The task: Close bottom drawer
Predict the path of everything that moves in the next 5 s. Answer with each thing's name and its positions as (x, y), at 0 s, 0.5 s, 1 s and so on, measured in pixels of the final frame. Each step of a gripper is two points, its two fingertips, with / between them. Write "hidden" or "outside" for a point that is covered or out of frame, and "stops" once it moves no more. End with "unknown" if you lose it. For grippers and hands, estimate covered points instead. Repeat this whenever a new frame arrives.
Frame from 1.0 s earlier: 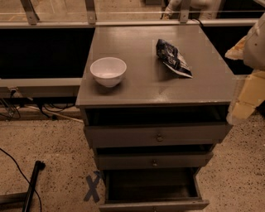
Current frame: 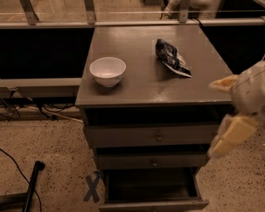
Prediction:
gripper with yellow fingers: (210, 86)/(210, 156) (197, 105)/(195, 174) (184, 125)/(179, 193) (186, 148)/(172, 207) (196, 158)/(178, 210) (199, 159)/(188, 210) (202, 160)/(197, 210) (213, 167)/(209, 210) (207, 171)/(204, 210) (196, 190)/(194, 210) (188, 208)/(188, 210)

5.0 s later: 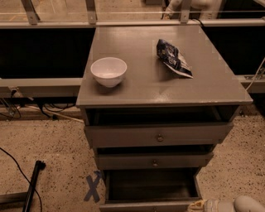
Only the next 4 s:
gray drawer with round knob: (153, 191) (153, 191) (153, 191) (153, 191) (153, 191) (152, 190) (152, 187) (152, 180) (151, 174)
gripper with yellow fingers: (188, 208)/(188, 210) (185, 209)/(185, 210) (183, 210)/(183, 210) (184, 210)/(184, 210) (180, 210)/(180, 210) (175, 209)/(175, 210) (171, 204)/(171, 206) (168, 196)/(168, 198) (164, 187)/(164, 189)

